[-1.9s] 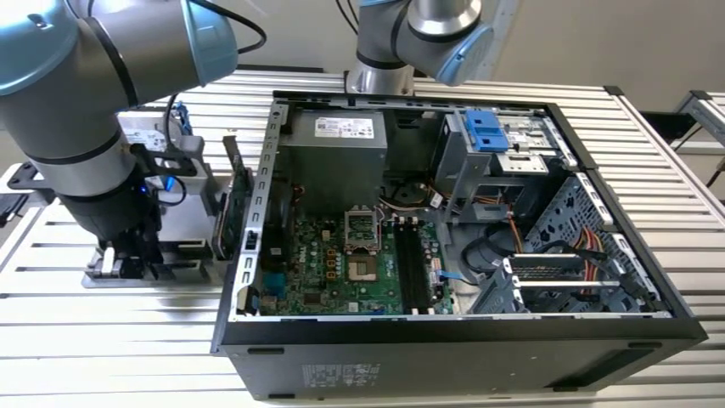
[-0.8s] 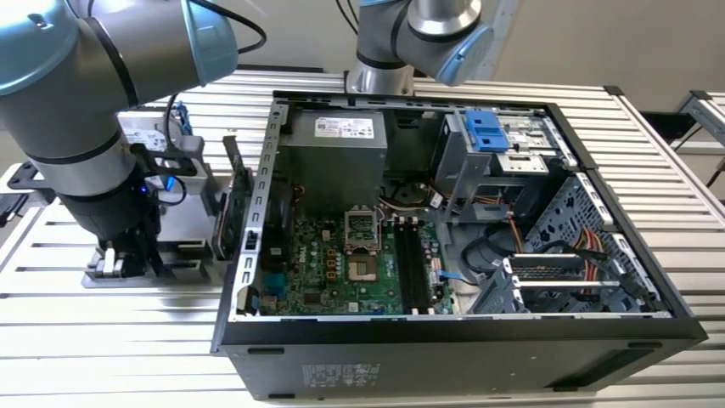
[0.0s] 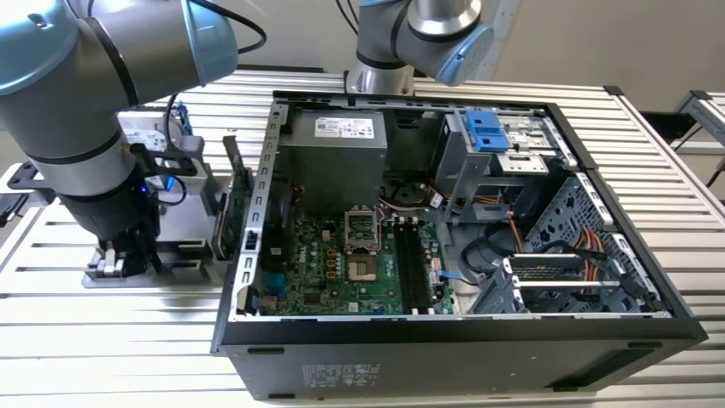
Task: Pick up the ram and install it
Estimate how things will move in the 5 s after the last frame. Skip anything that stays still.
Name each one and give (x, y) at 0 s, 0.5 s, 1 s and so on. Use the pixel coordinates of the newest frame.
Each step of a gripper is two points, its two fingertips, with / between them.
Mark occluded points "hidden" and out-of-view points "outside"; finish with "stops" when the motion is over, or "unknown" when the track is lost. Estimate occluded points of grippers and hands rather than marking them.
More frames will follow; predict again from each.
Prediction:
green RAM stick: (145, 269) (145, 268) (145, 267) (144, 265) (143, 263) (142, 261) (141, 260) (139, 259) stops
gripper: (150, 271)/(150, 271) (150, 271)/(150, 271) (150, 270)/(150, 270) (149, 268)/(149, 268) (147, 266)/(147, 266) (146, 264)/(146, 264) (145, 262)/(145, 262) (144, 260)/(144, 260) stops

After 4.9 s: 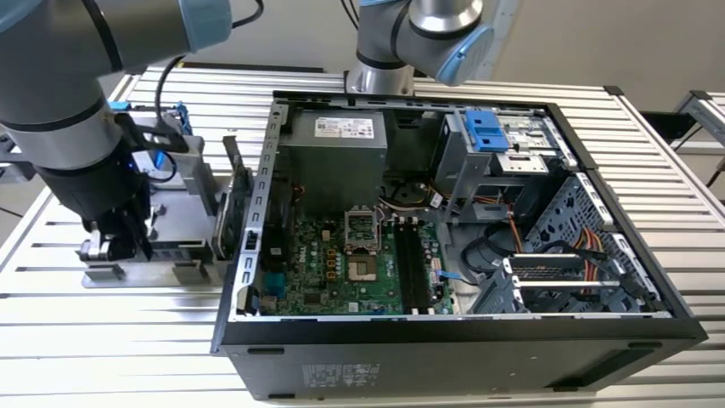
green RAM stick: (136, 255) (134, 253) (133, 252) (131, 249) (129, 247) (127, 244) (125, 241) (123, 239) (121, 235) (119, 233) (117, 230)
gripper: (141, 257)/(141, 257) (140, 255)/(140, 255) (139, 254)/(139, 254) (137, 251)/(137, 251) (136, 248)/(136, 248) (134, 245)/(134, 245) (131, 242)/(131, 242) (129, 239)/(129, 239) (127, 236)/(127, 236) (125, 233)/(125, 233) (124, 231)/(124, 231)

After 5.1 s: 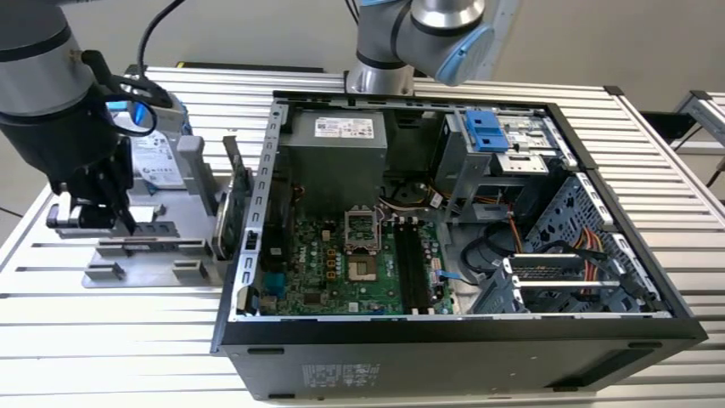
green RAM stick: (117, 230) (115, 228) (113, 225) (111, 223) (110, 221) (108, 219) (107, 218) (106, 216) (105, 215) stops
gripper: (123, 230)/(123, 230) (122, 228)/(122, 228) (121, 226)/(121, 226) (119, 224)/(119, 224) (118, 222)/(118, 222) (116, 220)/(116, 220) (116, 219)/(116, 219) (115, 217)/(115, 217) (113, 216)/(113, 216) stops

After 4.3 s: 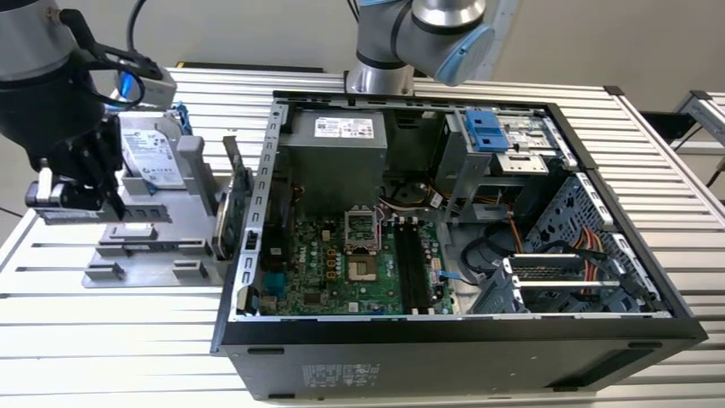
green RAM stick: (104, 214) (103, 213) (101, 211) (99, 209) (98, 208) (96, 206) stops
gripper: (113, 215)/(113, 215) (112, 213)/(112, 213) (111, 211)/(111, 211) (109, 209)/(109, 209) (108, 208)/(108, 208) (107, 206)/(107, 206) stops

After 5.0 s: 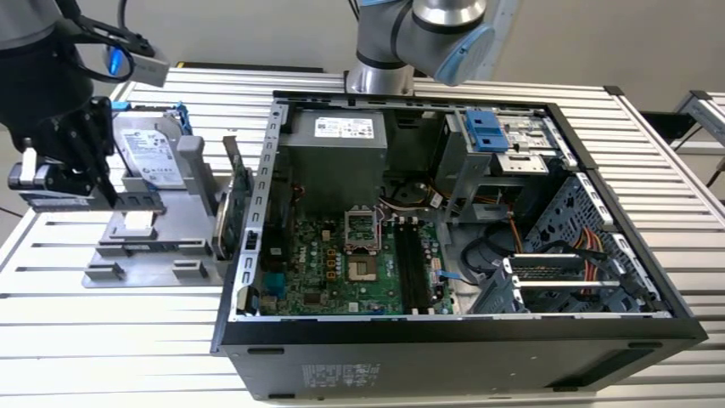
green RAM stick: (93, 202) (92, 201) (91, 200) (90, 199) (89, 197) (87, 194) (85, 192) (83, 190) stops
gripper: (105, 202)/(105, 202) (104, 201)/(104, 201) (103, 200)/(103, 200) (102, 199)/(102, 199) (101, 197)/(101, 197) (99, 194)/(99, 194) (98, 192)/(98, 192) (96, 189)/(96, 189) stops

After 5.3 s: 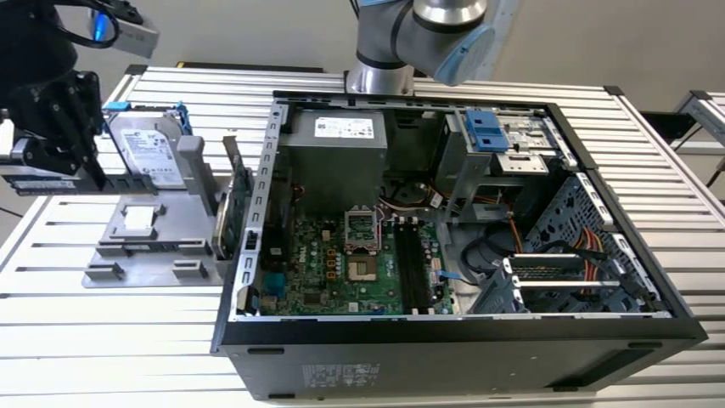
gripper: (93, 185)/(93, 185) (92, 183)/(92, 183) (92, 183)/(92, 183) (91, 182)/(91, 182) (90, 180)/(90, 180) (90, 179)/(90, 179) (103, 179)/(103, 179) (105, 179)/(105, 179) (102, 174)/(102, 174) stops

